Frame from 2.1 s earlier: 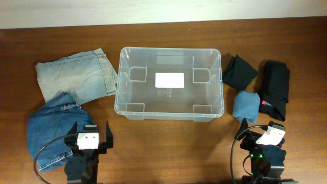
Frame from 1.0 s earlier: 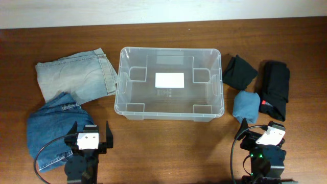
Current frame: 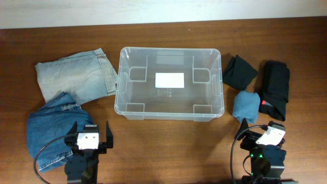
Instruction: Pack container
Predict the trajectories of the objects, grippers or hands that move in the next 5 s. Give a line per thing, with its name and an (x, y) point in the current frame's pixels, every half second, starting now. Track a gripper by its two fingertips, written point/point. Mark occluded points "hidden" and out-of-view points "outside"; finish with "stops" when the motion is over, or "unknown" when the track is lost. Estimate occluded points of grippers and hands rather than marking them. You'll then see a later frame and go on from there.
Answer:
dark blue folded jeans: (61, 133) (61, 133) (61, 133) (61, 133) (61, 133) (61, 133) (61, 133) (61, 133) (63, 132) (51, 112) (65, 77)
robot's left gripper: (77, 122)/(106, 122) (77, 122)/(106, 122) (77, 122)/(106, 122) (82, 118)/(111, 121) (48, 112)/(81, 103) (40, 111)/(69, 97) (4, 157)/(18, 129) (25, 151)/(37, 131) (42, 137)/(44, 133) (33, 118)/(34, 115) (44, 55)/(48, 54)

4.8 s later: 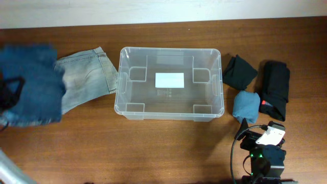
dark blue folded jeans: (30, 85) (119, 66) (173, 61) (174, 75) (183, 74) (190, 81) (182, 88) (171, 89) (169, 89) (168, 92) (168, 94)
clear plastic bin: (169, 83) (169, 83) (169, 84) (169, 85) (171, 82) (175, 86) (173, 90) (170, 89) stops
robot's left gripper: (20, 80)/(23, 78) (106, 40)/(109, 40) (177, 54)/(181, 54) (171, 66)/(174, 65) (175, 58)/(179, 57) (185, 67)/(188, 66) (177, 73)/(181, 72) (131, 66)/(141, 62) (157, 59)/(166, 65) (154, 74)/(162, 80) (128, 29)/(150, 40)

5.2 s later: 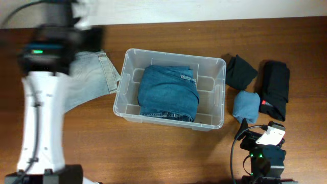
light blue folded jeans: (77, 80) (77, 80) (77, 79) (80, 78) (85, 79) (61, 62) (118, 48) (193, 76) (194, 74) (188, 76) (175, 75)
robot's left gripper: (68, 32)/(96, 35) (28, 89)/(46, 77) (44, 101)/(58, 90) (56, 91)/(61, 86) (64, 91)/(64, 91) (61, 48)/(61, 48) (130, 28)/(131, 28) (198, 53)/(198, 53) (203, 60)/(203, 60) (190, 64)/(190, 64) (161, 57)/(162, 57)

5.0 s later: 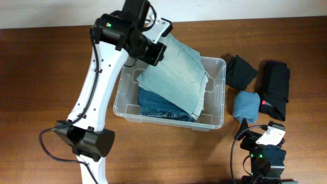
light blue folded jeans: (175, 75) (171, 83) (167, 86) (163, 89) (160, 91) stops
robot's left gripper: (162, 57)/(163, 57) (145, 66)/(151, 68) (136, 64)/(142, 66) (141, 67)/(147, 69) (121, 57)/(134, 62) (137, 67)/(140, 68) (140, 82)/(143, 83) (137, 77)/(142, 79) (137, 91)/(142, 93) (134, 57)/(142, 60) (135, 77)/(141, 80)

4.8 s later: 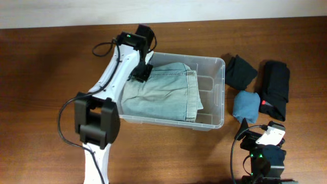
long black garment with red tag: (275, 90) (275, 90) (275, 90) (275, 90) (275, 90) (275, 90) (275, 90) (262, 79) (245, 65) (228, 50) (160, 80)
robot's left gripper: (134, 76)/(141, 79) (131, 63)/(140, 66) (49, 43)/(84, 41) (44, 44)/(79, 41) stops
robot's right gripper: (245, 120)/(269, 128) (245, 120)/(269, 128) (245, 120)/(270, 128) (228, 112)/(250, 112) (232, 78)/(256, 84) (279, 82)/(292, 100) (276, 79)/(285, 95) (272, 89)/(274, 94) (280, 77)/(280, 77) (219, 56)/(219, 56) (141, 88)/(141, 88)

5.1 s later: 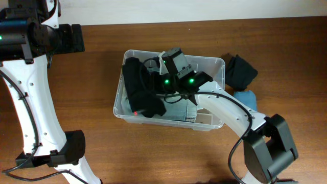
long black garment with red tag: (142, 88) (152, 84) stops
small black folded garment: (240, 73) (240, 73) (240, 73) (240, 73) (240, 73) (240, 66) (232, 48) (187, 77) stops
robot's right gripper: (147, 88)/(148, 88) (164, 85)/(164, 85) (177, 63)/(194, 65) (260, 60)/(276, 73) (240, 74)/(248, 83) (242, 78)/(243, 78) (235, 59)/(236, 59) (192, 81)/(193, 81) (194, 74)/(208, 76) (253, 77)/(275, 89) (239, 102)/(257, 114)

